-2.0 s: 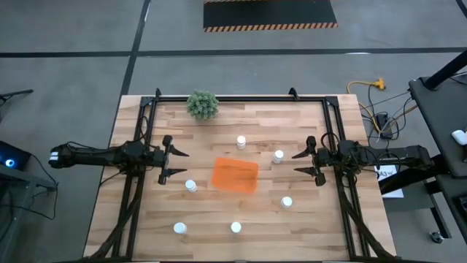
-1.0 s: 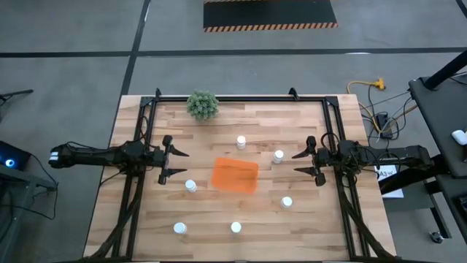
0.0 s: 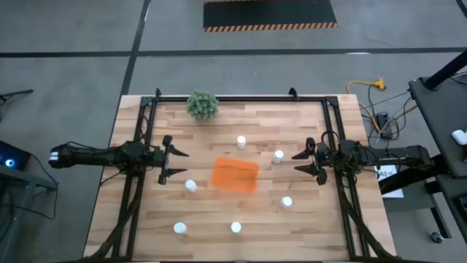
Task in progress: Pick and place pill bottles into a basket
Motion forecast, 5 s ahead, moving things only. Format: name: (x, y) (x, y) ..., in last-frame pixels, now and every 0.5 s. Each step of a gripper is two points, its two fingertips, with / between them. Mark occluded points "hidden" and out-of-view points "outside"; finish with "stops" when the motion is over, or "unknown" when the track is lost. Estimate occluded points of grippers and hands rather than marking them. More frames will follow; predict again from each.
robot's right gripper: (294, 167)/(291, 159) (294, 166)/(291, 158) (295, 161)/(292, 152) (301, 159)/(297, 149) (312, 152)/(308, 141) (304, 158)/(300, 146) (301, 162)/(299, 151) (298, 175)/(297, 159) (299, 197)/(297, 179) (288, 208)/(286, 191) (284, 213)/(282, 195)

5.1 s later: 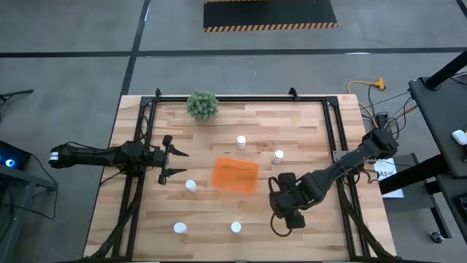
robot's right gripper: (284, 213)/(282, 196) (285, 213)/(282, 196) (287, 210)/(285, 194) (286, 209)/(285, 192) (286, 208)/(285, 193) (286, 205)/(286, 198) (287, 203)/(286, 196) (283, 194)/(281, 186) (274, 186)/(273, 178) (261, 182)/(258, 174) (251, 182)/(247, 175)

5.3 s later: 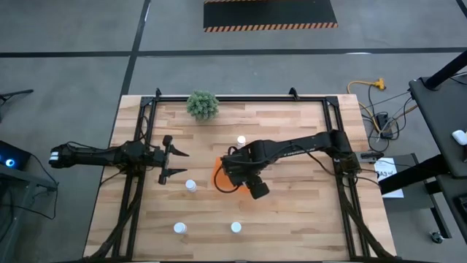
robot's right gripper: (249, 183)/(245, 176) (248, 188)/(244, 182) (248, 188)/(244, 182) (250, 189)/(245, 180) (253, 183)/(249, 174) (255, 175)/(254, 164) (270, 172)/(269, 162) (277, 161)/(277, 152) stops

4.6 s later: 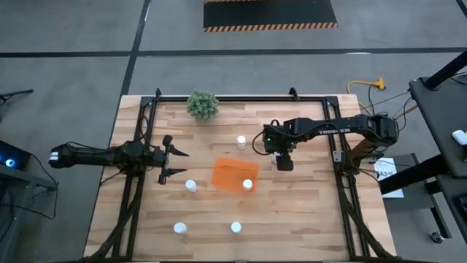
robot's right gripper: (277, 160)/(277, 150) (278, 159)/(278, 150) (277, 158)/(277, 152) (278, 156)/(277, 150) (273, 156)/(272, 149) (266, 163)/(264, 156) (259, 166)/(257, 159) (255, 168)/(253, 161) (252, 173)/(250, 167) stops

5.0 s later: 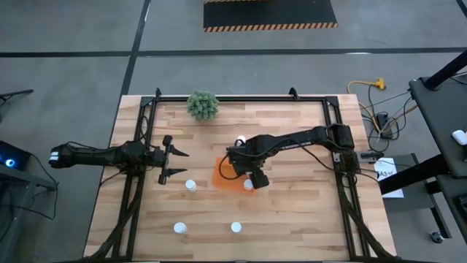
robot's right gripper: (252, 176)/(249, 167) (247, 171)/(243, 161) (243, 152)/(240, 143) (237, 144)/(234, 136) (237, 146)/(234, 138) (238, 144)/(235, 136) (243, 145)/(241, 138) stops

